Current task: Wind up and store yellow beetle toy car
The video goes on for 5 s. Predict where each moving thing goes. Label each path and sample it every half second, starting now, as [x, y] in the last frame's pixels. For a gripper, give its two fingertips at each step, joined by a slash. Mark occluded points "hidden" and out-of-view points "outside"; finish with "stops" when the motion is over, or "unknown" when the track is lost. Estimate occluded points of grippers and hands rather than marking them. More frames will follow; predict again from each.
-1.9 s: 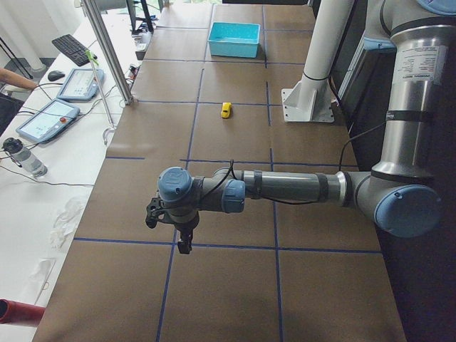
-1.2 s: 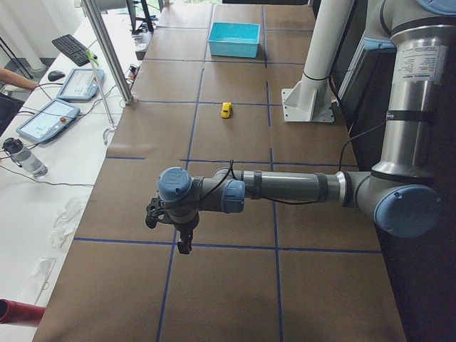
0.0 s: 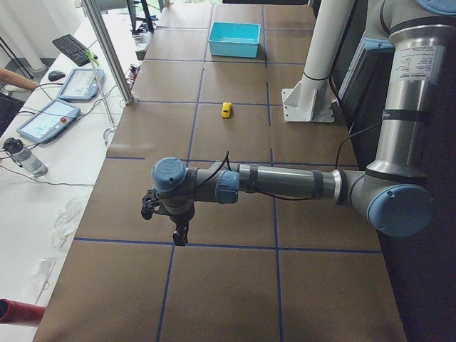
robot's left gripper: [185, 241]/[190, 216] [175, 199]/[182, 177] [183, 141]/[197, 127] [206, 115]/[225, 110] [214, 107]/[232, 109] [210, 101]/[227, 102] [214, 103]/[230, 103] [215, 105]/[231, 106] [215, 108]/[231, 108] [218, 109]/[234, 109] [221, 108]/[235, 109]

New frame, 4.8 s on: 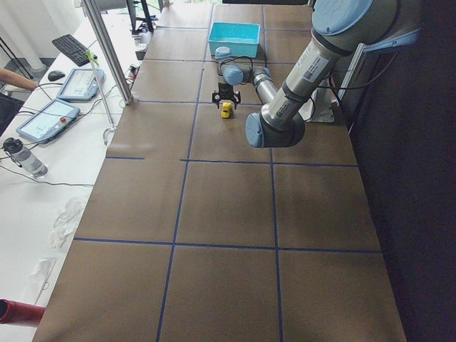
yellow beetle toy car: [226, 110] [226, 109] [225, 108] [225, 107] [224, 106] [224, 105] [224, 106] [223, 112] [221, 118] [219, 124] hidden
robot's left gripper: [220, 108]/[235, 109] [222, 108]/[236, 109] [224, 109]/[232, 109] [220, 106]/[228, 106] [219, 104]/[227, 105] [221, 103]/[228, 104] [222, 105]/[229, 106] [222, 107]/[229, 108] [221, 111]/[228, 113] [217, 123]/[224, 124] [211, 128]/[224, 129]

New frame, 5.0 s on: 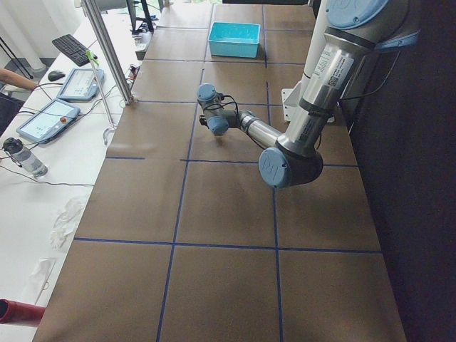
robot's left gripper: [212, 128]/[223, 129] [208, 127]/[225, 128] [202, 129]/[219, 129] [199, 135]/[217, 130] [189, 153]/[207, 143] [179, 167]/[191, 151] [174, 188]/[184, 171] [182, 219]/[190, 198] [189, 239]/[198, 216] [192, 248]/[200, 223] [191, 255]/[199, 230]
robot's right gripper: [233, 0]/outside [233, 0]/outside [233, 0]/outside [233, 0]/outside outside outside outside [222, 8]/[217, 4] [225, 27]/[215, 25] [230, 33]/[218, 32] [233, 37]/[219, 37]

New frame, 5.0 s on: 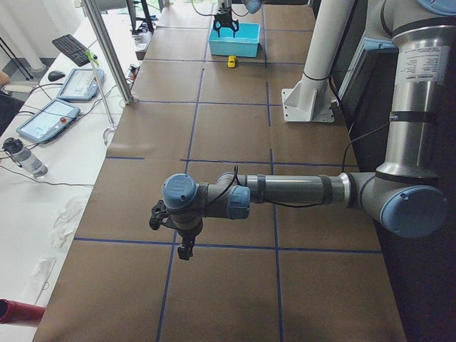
yellow beetle toy car: [232, 61] [232, 61] [232, 61] [231, 61] [231, 61] [229, 59] [221, 47] [216, 37] [222, 34] [228, 31] [232, 31]
robot's left gripper: [191, 254]/[199, 229] [190, 256]/[198, 231] [192, 258]/[200, 232] [196, 259]/[204, 232] [202, 259]/[208, 232] [201, 261]/[210, 234] [201, 261]/[209, 234] [202, 261]/[210, 234] [202, 261]/[210, 234] [202, 260]/[210, 233] [205, 259]/[210, 231]
robot's right gripper: [232, 36]/[218, 36] [237, 46]/[223, 46] [238, 52]/[224, 52] [237, 56]/[224, 56] [237, 60]/[224, 60] [233, 60]/[225, 60] [225, 55]/[218, 54] [217, 34]/[210, 33] [227, 25]/[220, 24] [233, 26]/[227, 26] [234, 32]/[228, 31]

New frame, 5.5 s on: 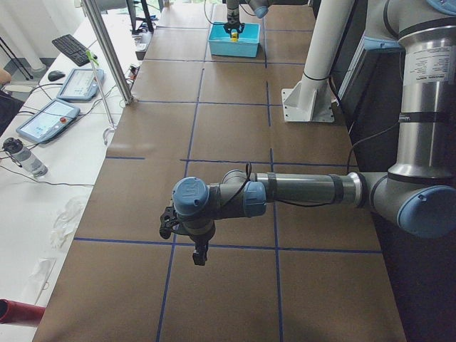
robot's right gripper: [236, 36]/[230, 37] [238, 40]/[231, 40] [241, 39]/[229, 40] [238, 33]/[225, 32] [230, 15]/[219, 11] outside outside outside stops

